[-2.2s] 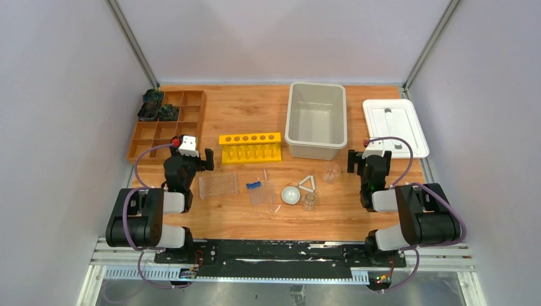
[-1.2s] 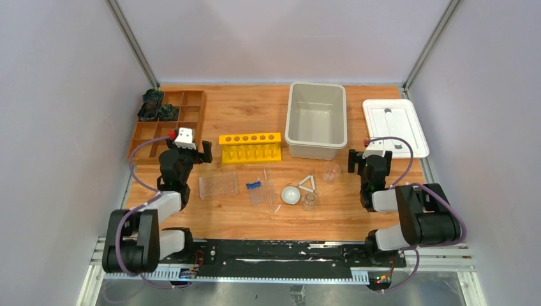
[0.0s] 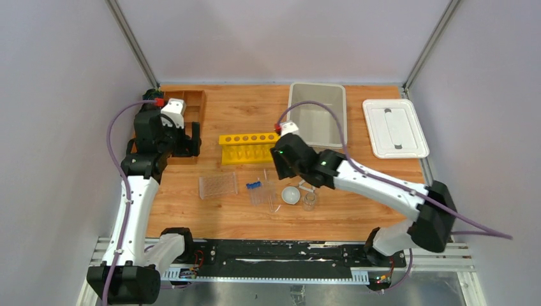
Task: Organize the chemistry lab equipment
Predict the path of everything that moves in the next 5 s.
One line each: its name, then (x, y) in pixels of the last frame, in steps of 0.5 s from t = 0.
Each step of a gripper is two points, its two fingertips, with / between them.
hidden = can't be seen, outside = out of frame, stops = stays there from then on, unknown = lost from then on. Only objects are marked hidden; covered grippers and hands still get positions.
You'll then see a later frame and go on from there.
clear glass test tube: (269, 189) (269, 189) (269, 189) (269, 188) (263, 181) (239, 152) (224, 148) (219, 146) (217, 150) (218, 153) (226, 147)
robot's left gripper: (174, 136)/(201, 140) (178, 145)/(203, 152) (179, 145)/(204, 153) (181, 145)/(206, 153) (184, 146)/(208, 155) (198, 148)/(218, 159) (210, 147)/(226, 155) (222, 151)/(226, 154) (221, 151)/(223, 154) (220, 154)/(222, 158) (214, 150)/(226, 164)
robot's right gripper: (279, 167)/(292, 162) (259, 176)/(269, 171) (261, 177)/(270, 173) (263, 173)/(267, 172) (256, 165)/(260, 164) (233, 126)/(237, 126) (217, 123)/(221, 122) (217, 121)/(221, 121) (212, 125)/(235, 119) (213, 143)/(223, 138) (215, 141)/(219, 139)

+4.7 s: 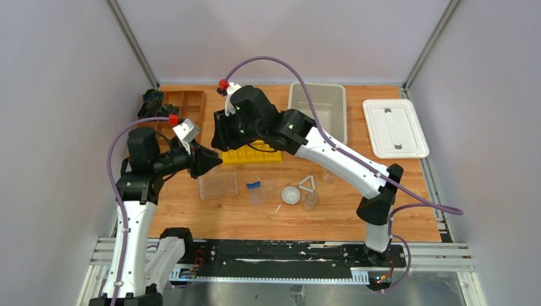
clear glass test tube: (219, 154) (230, 143) hidden hidden hidden hidden hidden hidden hidden hidden (258, 145)
robot's left gripper: (220, 156)/(222, 159) (210, 147)/(226, 162) (199, 146)/(220, 152) (196, 146)/(218, 152) (195, 145)/(217, 152) (194, 145)/(216, 152) stops
robot's right gripper: (213, 144)/(220, 141) (222, 132)/(226, 129) (245, 120)/(249, 117) (248, 113)/(251, 111) (250, 118)/(253, 116) (252, 119)/(256, 117) (254, 123)/(257, 121) (253, 129)/(256, 127) (253, 136)/(256, 134) (252, 137)/(258, 134) (257, 129)/(271, 123)

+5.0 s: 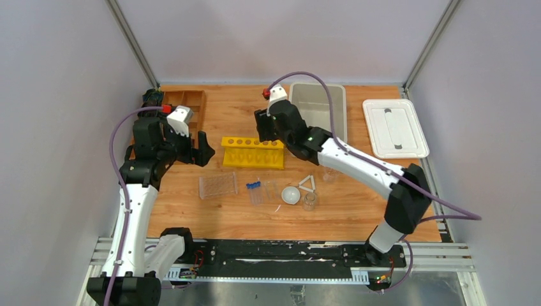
clear glass test tube: (272, 192) (272, 192) (272, 192) (272, 191) (262, 171) (233, 155) (222, 150) (220, 151) (220, 153) (219, 156) (219, 158)
robot's left gripper: (191, 143)/(214, 150) (190, 143)/(213, 151) (189, 143)/(212, 152) (190, 143)/(213, 153) (197, 144)/(218, 156) (213, 146)/(227, 160) (219, 148)/(227, 157) (223, 149)/(224, 151) (222, 151)/(224, 153) (220, 157)/(222, 159) (220, 157)/(221, 160)
robot's right gripper: (258, 128)/(272, 123) (273, 178)/(280, 175) (272, 189)/(278, 187) (272, 189)/(274, 188) (261, 163)/(263, 163) (232, 153)/(234, 152) (220, 144)/(222, 143) (216, 143)/(218, 142) (212, 138)/(226, 132) (214, 143)/(229, 135) (214, 148)/(218, 146)

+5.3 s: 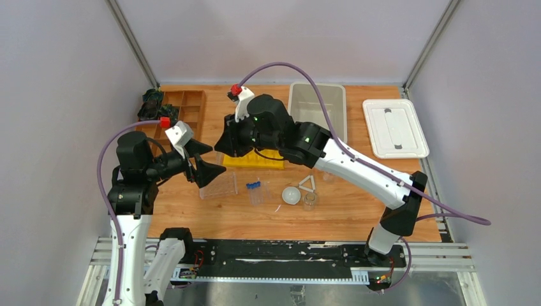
clear glass test tube: (220, 157) hidden hidden hidden hidden hidden hidden hidden hidden (237, 146) (237, 146)
robot's left gripper: (212, 148)/(226, 166) (193, 142)/(216, 148) (185, 146)/(209, 151) stops
robot's right gripper: (217, 147)/(219, 146) (233, 129)/(235, 128) (231, 144)/(233, 142) (232, 146)/(234, 145) (233, 144)/(235, 143) (234, 145)/(236, 143) (234, 148)/(236, 147) (235, 152)/(236, 150) (233, 154)/(235, 152) (230, 155)/(239, 147) (263, 173)/(264, 172)

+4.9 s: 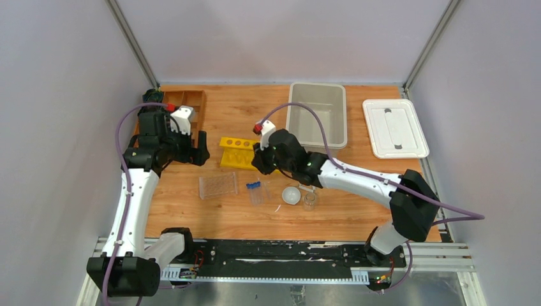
clear glass test tube: (264, 189) (264, 189) (264, 189) (264, 189) (264, 189) (264, 189) (264, 189) (265, 189) (259, 170) (231, 153) (216, 150)
robot's left gripper: (186, 148)/(209, 154) (185, 146)/(209, 152) (185, 145)/(209, 151) (185, 146)/(209, 152) (185, 145)/(209, 151) (185, 146)/(209, 152) (185, 146)/(209, 153) (185, 146)/(209, 153) (189, 145)/(212, 153) (207, 149)/(223, 160) (216, 151)/(224, 161)
robot's right gripper: (252, 162)/(254, 161) (277, 177)/(277, 177) (280, 178)/(280, 178) (274, 165)/(274, 165) (267, 171)/(274, 168) (267, 187)/(271, 185) (265, 188)/(270, 185) (265, 187)/(267, 186) (263, 168)/(263, 168) (228, 143)/(228, 143) (215, 144)/(215, 144)

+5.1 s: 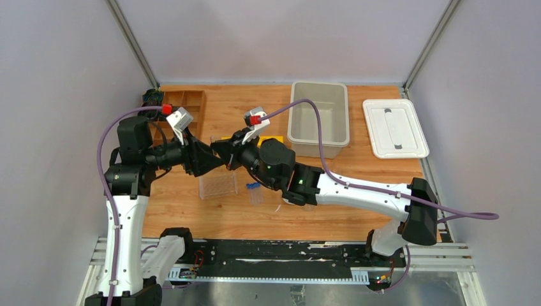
robot's left gripper: (217, 152)/(224, 160) (220, 154)/(222, 156) (218, 156)/(220, 158) (217, 158)/(219, 161) (212, 153)/(222, 167) (197, 147)/(217, 161) (193, 149)/(214, 159) stops
robot's right gripper: (214, 143)/(214, 143) (211, 140)/(214, 139) (208, 133)/(223, 127) (204, 148)/(216, 141) (209, 143)/(211, 142) (270, 137)/(273, 136) (266, 142)/(268, 141) (260, 138)/(262, 137) stops

